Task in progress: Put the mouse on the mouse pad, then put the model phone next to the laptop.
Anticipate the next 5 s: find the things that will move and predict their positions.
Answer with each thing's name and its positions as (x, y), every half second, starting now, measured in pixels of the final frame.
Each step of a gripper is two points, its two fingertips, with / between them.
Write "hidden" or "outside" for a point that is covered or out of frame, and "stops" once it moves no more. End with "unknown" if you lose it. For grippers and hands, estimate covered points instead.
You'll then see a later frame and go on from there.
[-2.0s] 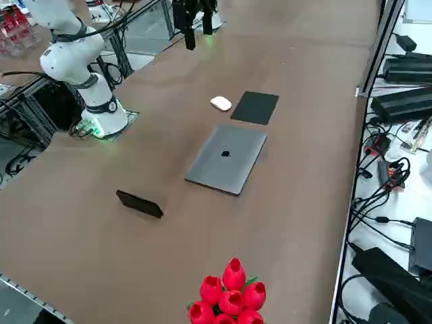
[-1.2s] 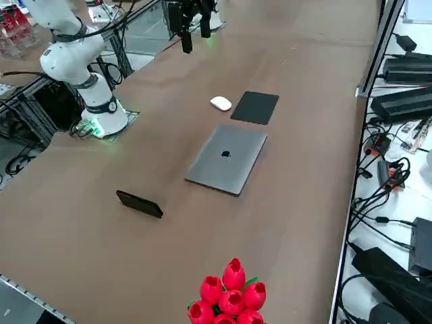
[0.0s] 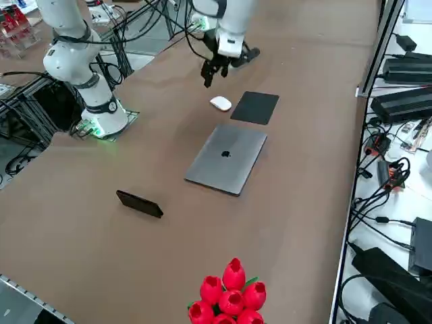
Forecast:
gripper: (206, 85)/(223, 75) (212, 102)/(229, 93) (209, 103)/(225, 94) (212, 104)/(229, 95) stops

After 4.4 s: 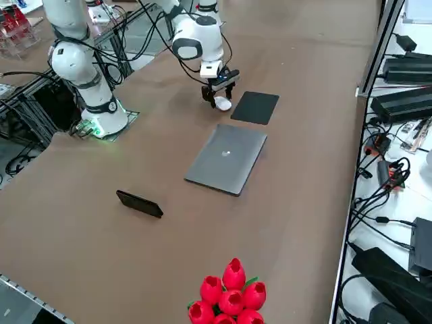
white computer mouse: (221, 103) (221, 103) (221, 103) (227, 98) (237, 89) (247, 84) (253, 92) (259, 101) (263, 105) stops
gripper: (214, 107)/(230, 98) (214, 107)/(230, 98) (214, 109)/(230, 100) (218, 107)/(231, 100) (228, 95)/(240, 87) (249, 93)/(257, 83) (260, 112)/(265, 102) (261, 110)/(268, 98) (262, 98)/(270, 84) (235, 91)/(252, 76) (191, 143)/(208, 127)

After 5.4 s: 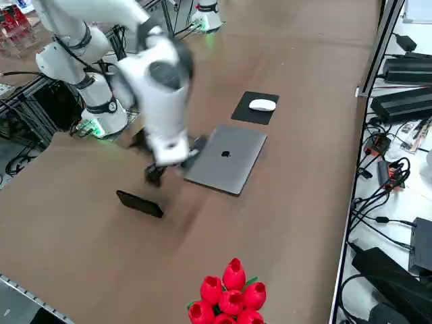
dark green model phone: (140, 204) (140, 204) (140, 204) (140, 204) (151, 197) (174, 183) (192, 179) (197, 198) (198, 200) stops
gripper: (158, 184)/(174, 163) (118, 208)/(136, 186) (126, 207)/(142, 185) (132, 213)/(145, 194) (139, 207)/(141, 203) (160, 196)/(163, 192) (193, 181)/(195, 177) (196, 193)/(197, 189) (198, 193)/(199, 189) (197, 194)/(199, 189) (192, 210)/(199, 188)

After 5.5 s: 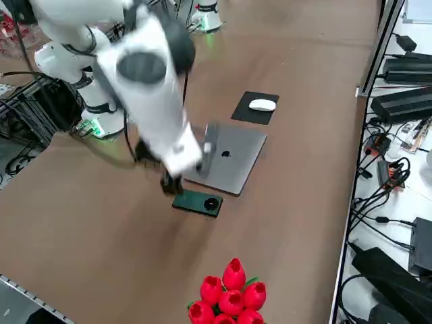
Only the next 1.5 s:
gripper: (178, 195)/(188, 166) (199, 113)/(208, 90) (218, 73)/(229, 56) (202, 70)/(216, 54)

